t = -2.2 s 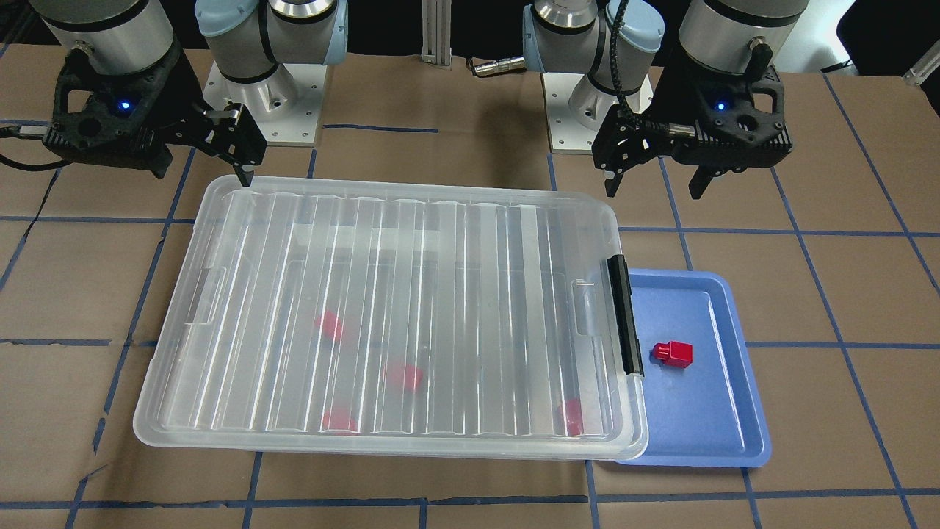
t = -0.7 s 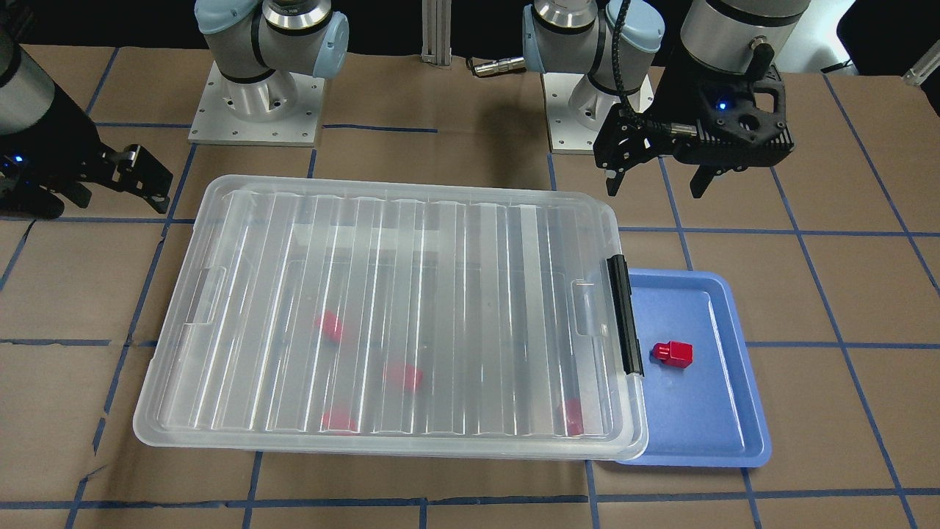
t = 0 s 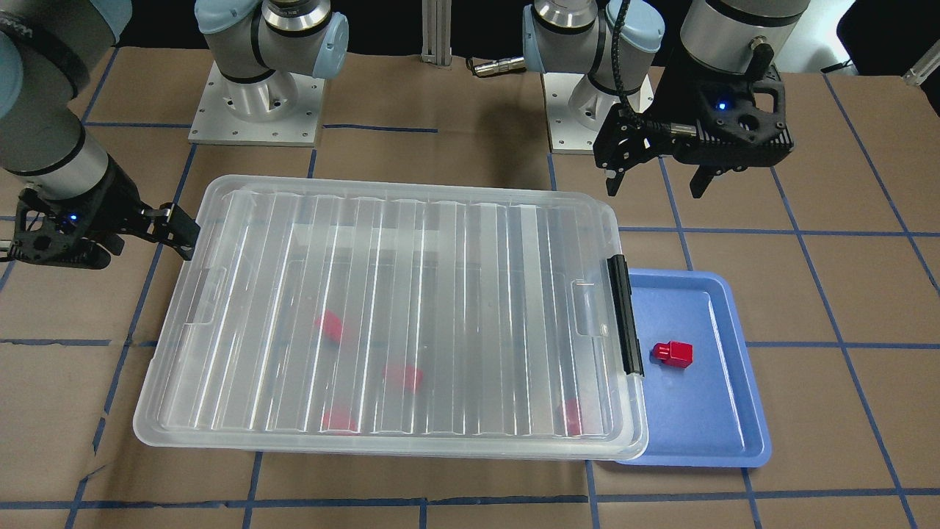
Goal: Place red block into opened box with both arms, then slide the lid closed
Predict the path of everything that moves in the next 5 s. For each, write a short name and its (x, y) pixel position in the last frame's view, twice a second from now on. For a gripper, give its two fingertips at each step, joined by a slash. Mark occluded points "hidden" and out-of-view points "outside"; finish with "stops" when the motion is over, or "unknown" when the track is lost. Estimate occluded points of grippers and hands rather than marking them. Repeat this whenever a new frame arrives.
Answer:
clear plastic lid: (397, 314) (397, 314) (394, 314) (389, 314) (385, 313) (370, 312) (345, 311) (309, 309) (284, 306) (260, 304) (239, 301)
robot's left gripper: (689, 193)/(613, 191) (689, 193)/(613, 191) (689, 193)/(613, 191) (689, 193)/(613, 191) (691, 194)/(614, 191) (693, 194)/(616, 191) (694, 194)/(617, 189) (692, 195)/(617, 172) (739, 232)/(676, 189) (749, 294)/(704, 237) (747, 337)/(711, 280)
robot's right gripper: (189, 253)/(124, 248) (208, 266)/(146, 265) (206, 270)/(144, 269) (199, 271)/(136, 269) (192, 271)/(128, 270) (178, 273)/(111, 272) (153, 271)/(85, 271) (123, 268)/(54, 269) (91, 269)/(21, 273) (69, 266)/outside (50, 265)/outside

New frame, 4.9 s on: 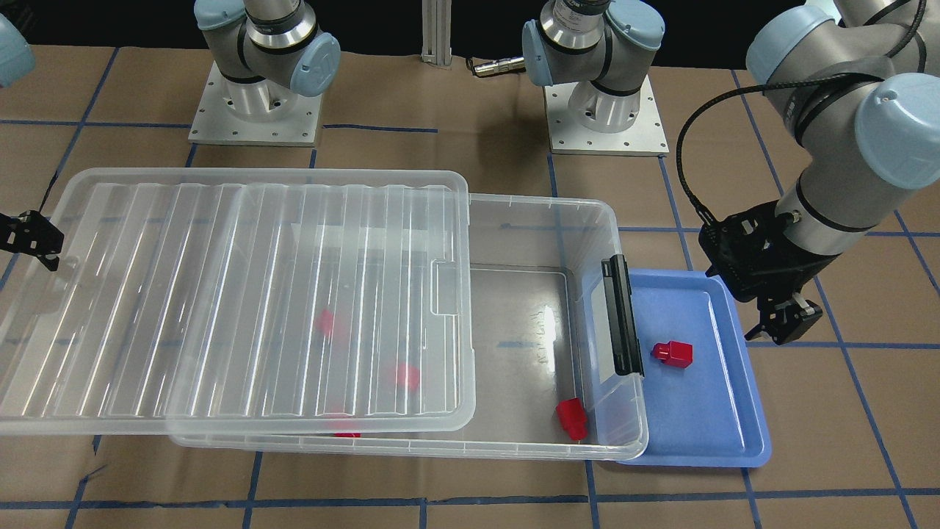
red block: (673, 354) (673, 354) (673, 354) (673, 354) (673, 354) (682, 344) (698, 326) (697, 309) (625, 295) (585, 304) (552, 317)
robot's left gripper: (748, 333)/(711, 275) (729, 361)/(701, 305) (704, 370)/(687, 316) (679, 372)/(673, 321) (673, 370)/(670, 323) (678, 365)/(676, 340) (695, 359)/(694, 339) (719, 320)/(712, 298) (645, 308)/(637, 285) (555, 324)/(551, 302) (539, 335)/(535, 315)
robot's right gripper: (52, 266)/outside (38, 262)/outside (14, 253)/outside (61, 226)/outside (157, 197)/(76, 186) (252, 193)/(173, 180) (269, 187)/(190, 177) (246, 188)/(166, 181) (235, 187)/(155, 180) stops

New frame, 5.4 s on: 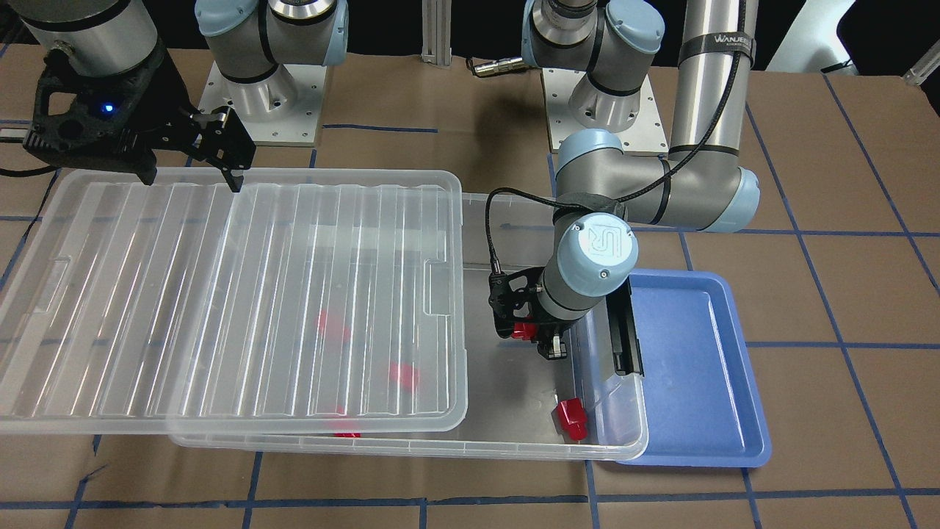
robot's left gripper: (535, 339)/(532, 319) (533, 345)/(530, 326) (534, 353)/(529, 327) (546, 360)/(537, 305) (560, 324)/(548, 261) (586, 249)/(562, 186) (619, 203)/(574, 149) (655, 201)/(586, 168) (694, 191)/(617, 179) stops
robot's right gripper: (236, 186)/(156, 179) (236, 186)/(157, 179) (236, 186)/(157, 179) (236, 186)/(157, 179) (235, 186)/(155, 178) (235, 185)/(155, 178) (228, 186)/(148, 180) (146, 195)/(61, 195) (30, 215)/outside outside outside

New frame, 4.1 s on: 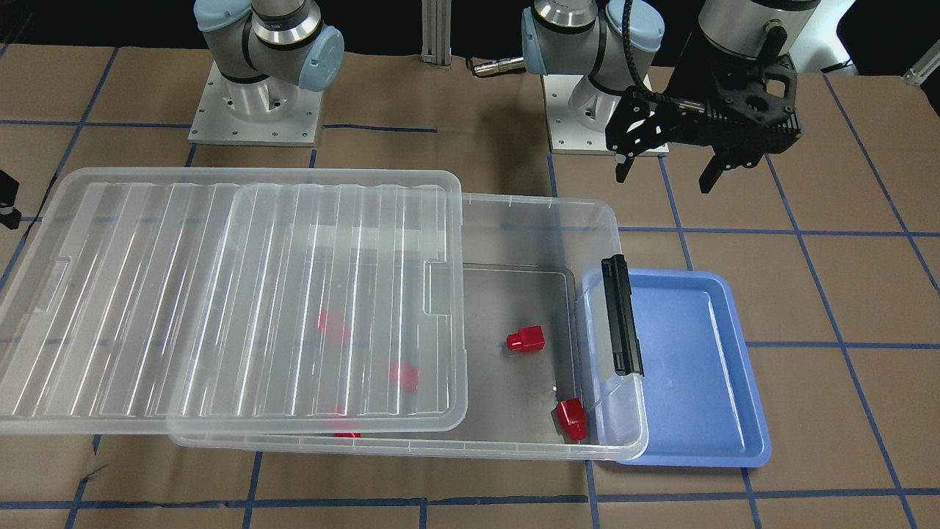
clear plastic lid: (232, 301) (232, 301) (232, 301) (232, 301) (237, 302) (243, 303) (256, 304) (273, 304) (292, 303) (315, 303) (343, 303)
robot's right gripper: (14, 222)/outside outside outside (19, 249)/outside (35, 245)/outside (46, 248)/outside (58, 252)/(3, 245) (71, 248)/(19, 239) (91, 249)/(40, 240) (109, 253)/(58, 243) (137, 254)/(87, 242)

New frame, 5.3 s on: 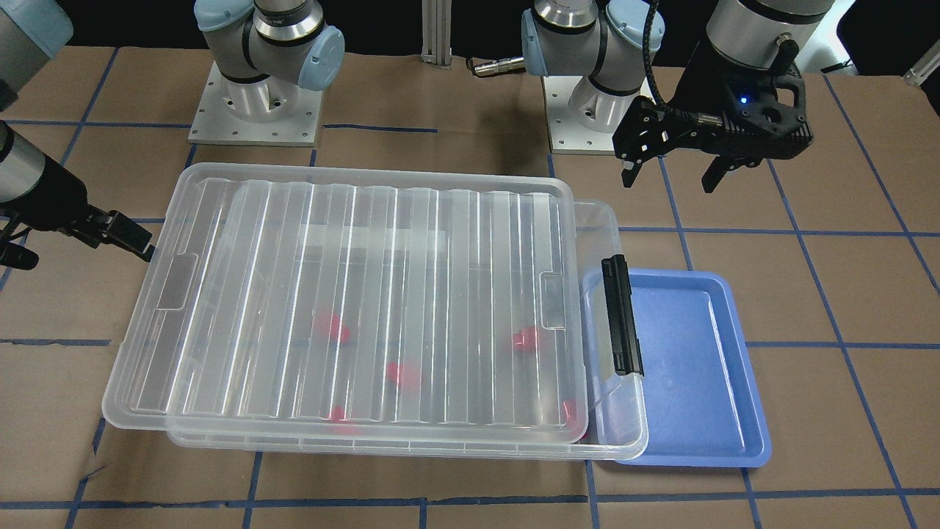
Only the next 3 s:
clear plastic lid: (358, 303) (369, 303) (379, 303) stops
robot's right gripper: (151, 255)/(102, 242) (175, 258)/(125, 243) (177, 260)/(126, 245) (125, 256)/(63, 244) (126, 214)/(51, 206) (217, 201)/(139, 193) (251, 197)/(172, 190)

